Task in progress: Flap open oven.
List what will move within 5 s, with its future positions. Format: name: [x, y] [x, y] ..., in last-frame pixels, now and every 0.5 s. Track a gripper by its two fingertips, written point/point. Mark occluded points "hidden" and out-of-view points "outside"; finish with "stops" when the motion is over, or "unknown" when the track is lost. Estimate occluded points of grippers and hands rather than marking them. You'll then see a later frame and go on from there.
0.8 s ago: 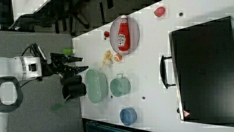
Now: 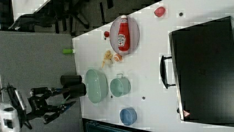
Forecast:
oven door with black handle: [173, 73] [173, 73] [173, 73] [173, 73] [173, 73] [173, 73] [173, 73] [171, 72] [169, 71] [167, 71] [165, 71]
black robot gripper: [69, 90]/[76, 102] [90, 92]/[92, 96] [112, 88]/[114, 91] [134, 83]/[137, 85] [156, 78]/[159, 80] [162, 77]/[165, 78] [167, 75]/[171, 76] [165, 74]/[168, 74] [161, 73]/[165, 73] [157, 73]/[160, 73] [155, 73]/[157, 73]

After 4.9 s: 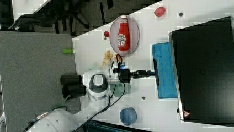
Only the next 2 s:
black robot gripper: [154, 73]/[157, 73] [156, 74]/[158, 74] [154, 74]/[157, 74] [122, 70]/[124, 72] [105, 68]/[106, 71]

